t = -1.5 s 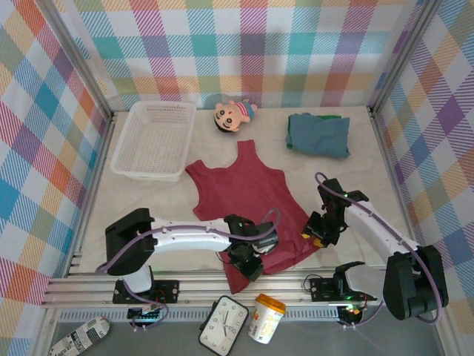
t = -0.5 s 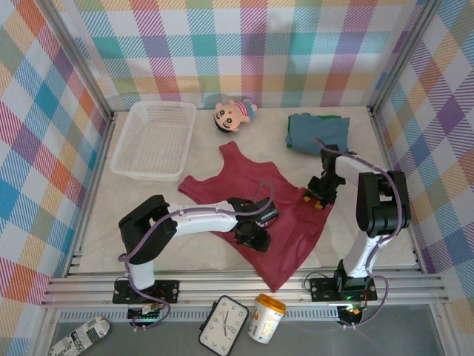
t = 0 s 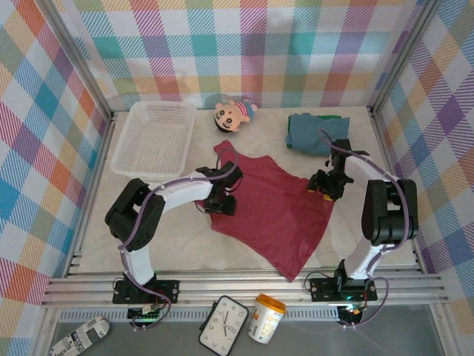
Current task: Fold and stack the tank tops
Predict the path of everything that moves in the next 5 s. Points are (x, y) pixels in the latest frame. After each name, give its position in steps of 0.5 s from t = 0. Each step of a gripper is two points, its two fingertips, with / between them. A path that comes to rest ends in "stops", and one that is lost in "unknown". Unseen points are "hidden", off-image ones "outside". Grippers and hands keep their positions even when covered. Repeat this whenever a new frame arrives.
robot's left gripper: (218, 211)/(230, 213) (214, 225)/(226, 226) (229, 198)/(243, 200) (244, 169)/(256, 170) (252, 162)/(262, 164) (258, 164)/(258, 164) (256, 159)/(257, 159) (256, 152)/(256, 152) (254, 160)/(254, 160) (249, 166)/(249, 166) (245, 178)/(246, 178)
robot's right gripper: (311, 191)/(324, 197) (309, 186)/(323, 191) (316, 176)/(331, 180) (320, 183)/(333, 185) (320, 184)/(331, 186) (322, 183)/(329, 184) (324, 182)/(324, 182) (327, 177)/(327, 177) (325, 186)/(325, 186) (324, 194)/(325, 194) (323, 198)/(325, 199)

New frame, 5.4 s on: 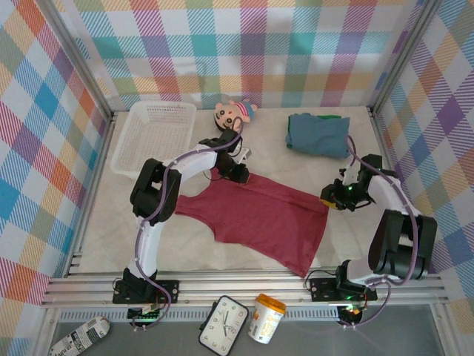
robot's left gripper: (240, 179)/(245, 180) (250, 166)/(256, 167) (249, 185)/(254, 186) (243, 186)/(248, 187) (240, 180)/(248, 181) (235, 177)/(244, 178) (233, 188)/(236, 188) (223, 174)/(231, 176) (197, 157)/(205, 157) (199, 162)/(203, 162) (202, 165)/(202, 165)
robot's right gripper: (320, 199)/(324, 202) (317, 190)/(319, 194) (314, 209)/(316, 212) (315, 206)/(317, 210) (316, 186)/(320, 189) (313, 184)/(320, 187) (309, 188)/(314, 191) (309, 192)/(314, 195) (312, 192)/(316, 195) stops

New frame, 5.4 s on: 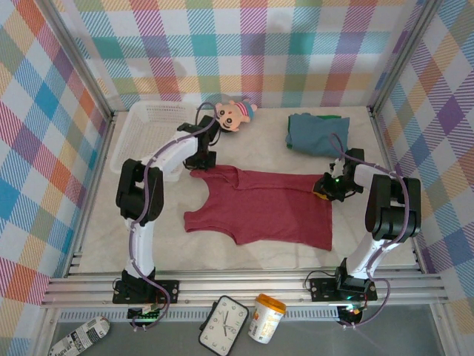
robot's left gripper: (202, 168)/(202, 168) (196, 179)/(196, 179) (194, 174)/(194, 174) (192, 171)/(200, 173) (210, 217)/(221, 218) (232, 235)/(244, 233) (235, 244)/(247, 243) (238, 239)/(243, 239) (241, 234)/(241, 234) (241, 216)/(241, 216) (242, 212)/(242, 212)
robot's right gripper: (314, 192)/(318, 194) (317, 192)/(321, 194) (317, 189)/(322, 192) (312, 180)/(321, 185) (311, 222)/(320, 233) (317, 235)/(324, 246) (321, 237)/(325, 245) (324, 240)/(325, 242) (326, 238)/(327, 238) (324, 219)/(324, 220) (326, 214)/(326, 214)

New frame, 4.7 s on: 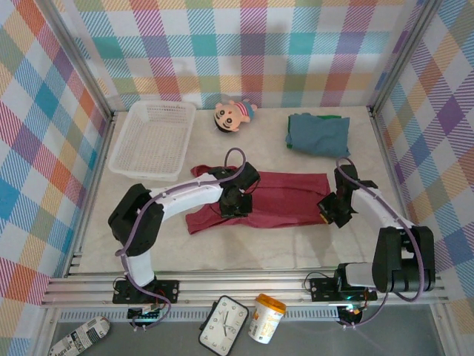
robot's left gripper: (242, 215)/(242, 215) (243, 211)/(243, 211) (241, 238)/(241, 238) (243, 226)/(243, 226) (244, 219)/(245, 219) (238, 208)/(248, 207) (200, 232)/(212, 231) (191, 244)/(203, 241) (194, 231)/(201, 230) (198, 220)/(198, 220) (190, 216)/(193, 216)
robot's right gripper: (324, 217)/(325, 218) (325, 214)/(325, 214) (328, 240)/(328, 240) (328, 227)/(328, 228) (327, 219)/(328, 221) (330, 206)/(334, 213) (330, 187)/(337, 196) (311, 204)/(322, 211) (310, 208)/(321, 215) (309, 214)/(320, 221) (311, 210)/(322, 217)

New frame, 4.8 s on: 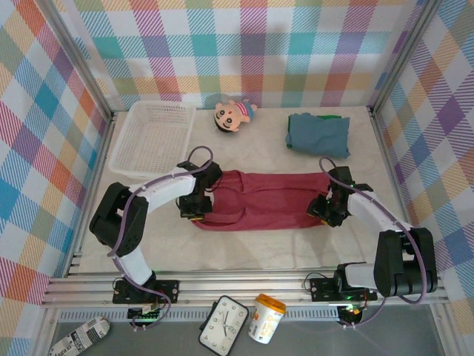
red tank top: (262, 200) (260, 200) (260, 200) (260, 200) (260, 200) (260, 200) (261, 202) (264, 204) (258, 206) (248, 207) (245, 206)
robot's left gripper: (195, 217)/(196, 217) (186, 217)/(193, 217) (188, 203)/(204, 203) (262, 208)/(277, 212) (315, 216)/(328, 223) (324, 219)/(336, 226) (327, 224)/(327, 224) (327, 229)/(327, 229) (311, 222)/(311, 222) (267, 219)/(267, 219) (246, 219)/(247, 219)
robot's right gripper: (310, 213)/(321, 220) (313, 203)/(328, 211) (320, 185)/(337, 190) (317, 179)/(331, 181) (316, 183)/(324, 184) (315, 183)/(322, 184) (320, 187)/(321, 187) (326, 187)/(327, 187) (311, 185)/(312, 185) (278, 182)/(279, 182) (261, 183)/(263, 184)

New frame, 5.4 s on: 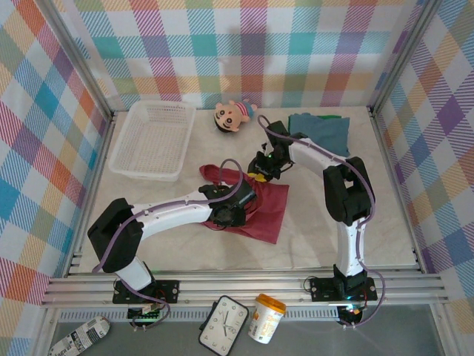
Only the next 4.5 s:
red tank top: (244, 205) (244, 205) (244, 205) (244, 205) (244, 205) (244, 205) (256, 205) (274, 210) (270, 216) (260, 217)
robot's left gripper: (230, 219)/(237, 219) (233, 213)/(246, 215) (232, 216)/(242, 218) (220, 217)/(229, 219) (252, 215)/(266, 220) (270, 233)/(281, 239) (281, 237)/(281, 237) (309, 227)/(309, 227) (290, 223)/(290, 223) (274, 222)/(274, 222)
robot's right gripper: (249, 175)/(255, 179) (259, 171)/(266, 176) (253, 188)/(261, 193) (240, 185)/(247, 190) (276, 174)/(287, 178) (280, 191)/(288, 194) (293, 194)/(294, 195) (314, 181)/(315, 182) (281, 174)/(282, 175) (256, 177)/(257, 177)

